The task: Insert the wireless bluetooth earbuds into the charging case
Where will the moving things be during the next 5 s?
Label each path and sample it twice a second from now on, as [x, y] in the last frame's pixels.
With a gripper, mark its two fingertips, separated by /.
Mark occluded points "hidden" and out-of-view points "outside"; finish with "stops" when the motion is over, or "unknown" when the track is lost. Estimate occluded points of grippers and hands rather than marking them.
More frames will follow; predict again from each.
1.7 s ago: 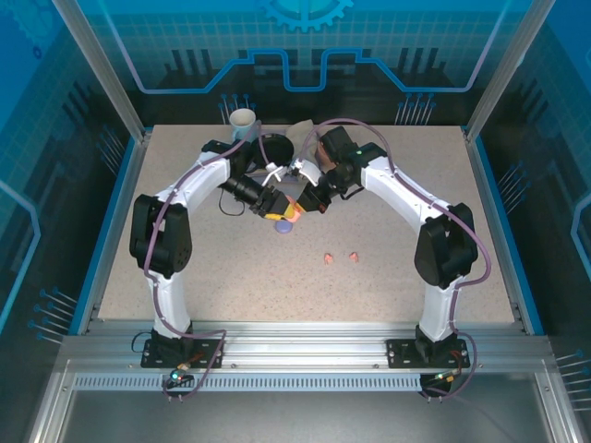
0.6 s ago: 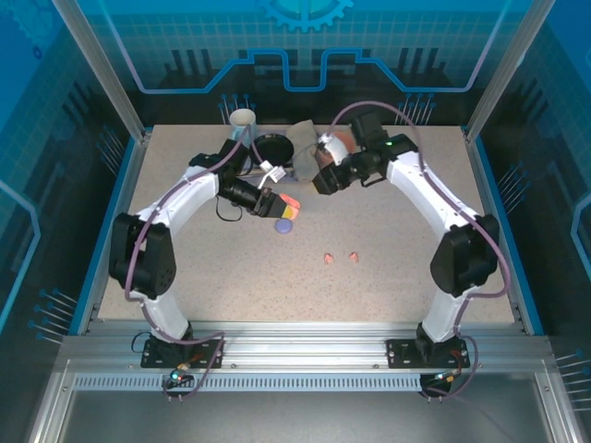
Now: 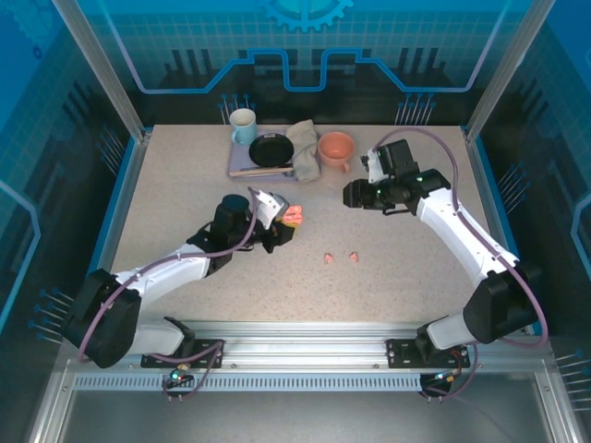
pink charging case: [292, 216] [290, 203] [287, 192] stops
robot's left gripper: [292, 221]/[296, 226] [297, 203]/[302, 208] [289, 192]/[295, 198] stops
robot's right gripper: [346, 198]/[361, 199] [340, 226]/[356, 228] [327, 244]/[343, 245] [324, 256]/[340, 259] [322, 254]/[336, 258] stops

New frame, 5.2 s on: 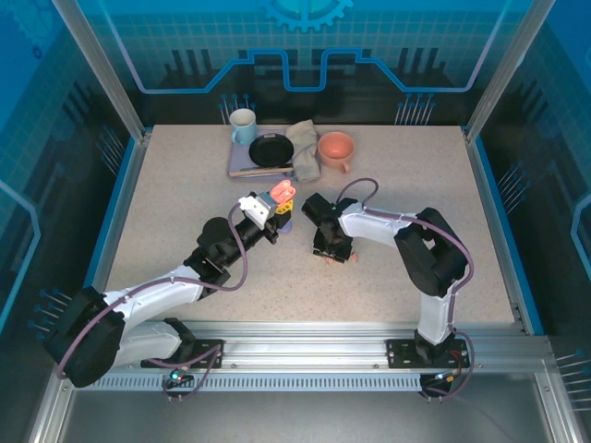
pink charging case: [283, 192] [283, 192] [282, 192] [281, 192] [280, 193] [280, 191] [285, 183] [299, 161] [306, 150] stops
robot's left gripper: [285, 195]/[291, 200] [285, 194]/[290, 200] [285, 195]/[290, 200] [285, 195]/[290, 200] [283, 196]/[289, 201] [279, 195]/[285, 200] [286, 186]/[292, 191] [301, 164]/[307, 169] [309, 154]/[315, 158] stops
robot's right gripper: [323, 255]/[335, 259] [322, 257]/[334, 261] [323, 257]/[334, 261] [326, 258]/[332, 260] [334, 252]/[339, 254] [336, 212]/[342, 213] [335, 164]/[342, 165] [326, 142]/[332, 143] [316, 139]/[322, 139] [306, 146]/[311, 146] [305, 147]/[311, 147]

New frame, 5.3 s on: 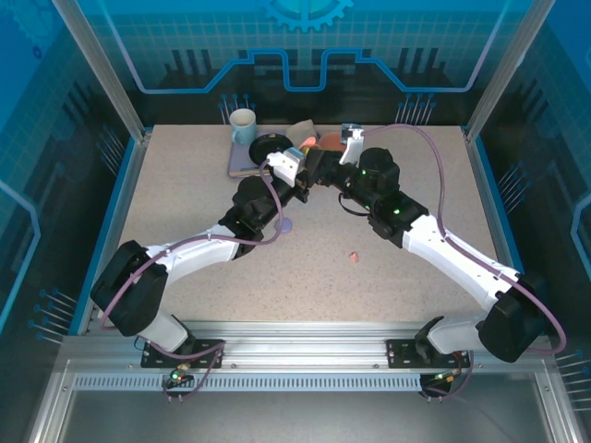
robot's right gripper: [306, 151]/[311, 151] [305, 154]/[310, 154] [305, 157]/[310, 156] [305, 157]/[310, 156] [309, 150]/[314, 150] [309, 152]/[312, 152] [306, 155]/[310, 154] [306, 158]/[310, 157] [304, 159]/[313, 158] [306, 155]/[316, 154] [317, 150]/[335, 153]

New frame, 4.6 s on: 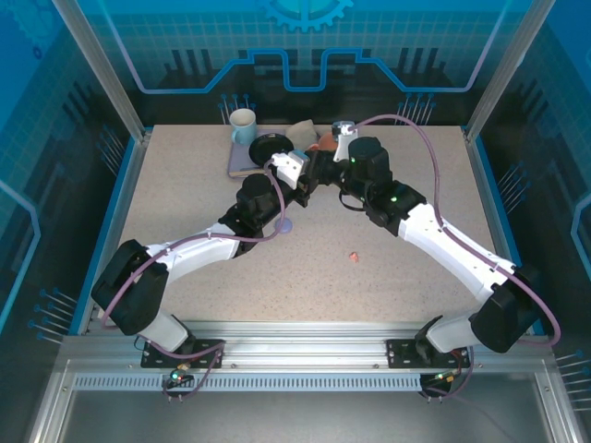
pink charging case: [313, 155] [311, 151] [304, 166] [298, 180] [291, 195] [291, 196] [289, 196] [286, 194] stops
pink earbud: hidden [315, 154] [308, 168] [301, 182] [295, 197] [294, 198] [293, 198] [290, 196] stops
robot's left gripper: [314, 161]/[320, 165] [314, 156]/[320, 161] [304, 164]/[310, 169] [297, 198]/[302, 203] [293, 198]/[298, 204] [293, 201]/[298, 206] [292, 201]/[297, 207] [289, 197]/[294, 203] stops
robot's right gripper: [306, 154]/[316, 154] [326, 149]/[345, 154] [362, 185]/[384, 194] [350, 242]/[371, 244] [340, 252]/[361, 253] [334, 263]/[355, 263] [343, 256]/[364, 261] [338, 255]/[357, 265] [331, 248]/[350, 258] [338, 244]/[358, 250] [337, 245]/[358, 248]

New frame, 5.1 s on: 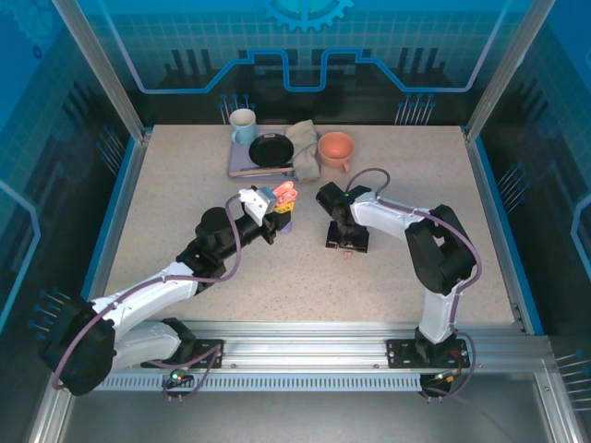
pink charging case: [284, 193] [284, 193] [284, 193] [284, 192] [284, 192] [284, 192] [284, 192] [283, 192] [280, 193] [283, 188] [289, 182]
robot's left gripper: [287, 197]/[292, 202] [286, 197]/[291, 202] [286, 197]/[291, 202] [286, 197]/[291, 201] [286, 196]/[292, 201] [286, 196]/[292, 201] [286, 196]/[292, 201] [286, 196]/[292, 201] [284, 197]/[289, 201] [281, 198]/[287, 203] [291, 186]/[296, 191]
robot's right gripper: [337, 246]/[357, 249] [340, 251]/[357, 254] [341, 253]/[356, 256] [345, 252]/[359, 255] [346, 252]/[359, 255] [346, 253]/[358, 257] [347, 253]/[355, 256] [344, 248]/[352, 249] [334, 227]/[341, 226] [329, 166]/[337, 164] [316, 154]/[323, 151]

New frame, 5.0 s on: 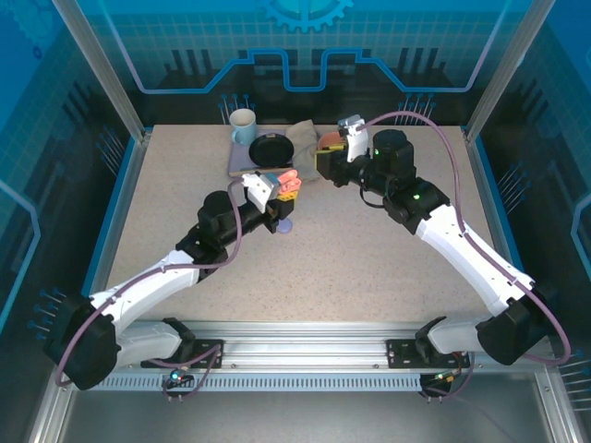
robot's right gripper: [317, 154]/[324, 151] [303, 163]/[310, 158] [303, 164]/[309, 158] [302, 167]/[308, 161] [301, 171]/[307, 165] [301, 173]/[307, 167] [299, 175]/[305, 168] [297, 179]/[306, 170] [301, 178]/[313, 166] [300, 180]/[315, 165] [303, 172]/[320, 160]

